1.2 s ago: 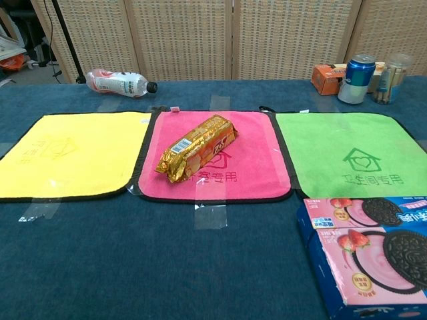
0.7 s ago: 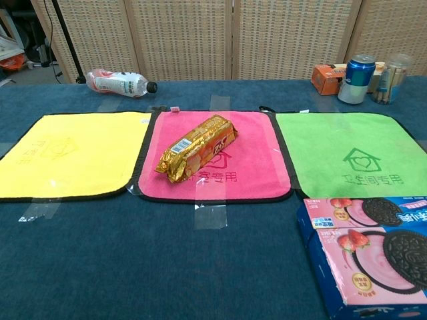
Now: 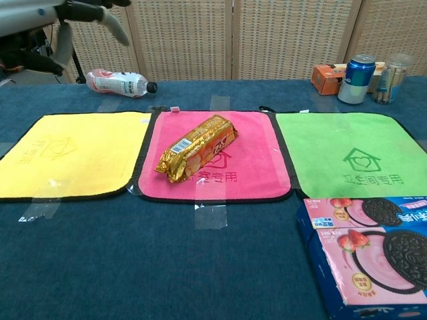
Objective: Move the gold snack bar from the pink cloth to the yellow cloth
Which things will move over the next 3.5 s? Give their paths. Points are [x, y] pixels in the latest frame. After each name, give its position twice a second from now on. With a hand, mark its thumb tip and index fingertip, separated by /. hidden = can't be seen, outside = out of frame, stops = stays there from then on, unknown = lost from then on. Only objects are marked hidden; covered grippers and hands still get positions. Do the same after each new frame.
gold snack bar: [197, 147] [197, 147] [197, 147] [197, 147] [164, 144] [124, 140] [85, 137] [83, 138]
five-fingered robot hand: [65, 26]/[126, 44] [191, 80]/[213, 105] [227, 116]/[240, 136] [221, 137]/[225, 159] [182, 135]/[186, 153] [135, 131]/[142, 145] [85, 121]/[101, 126] [71, 94]/[95, 75]

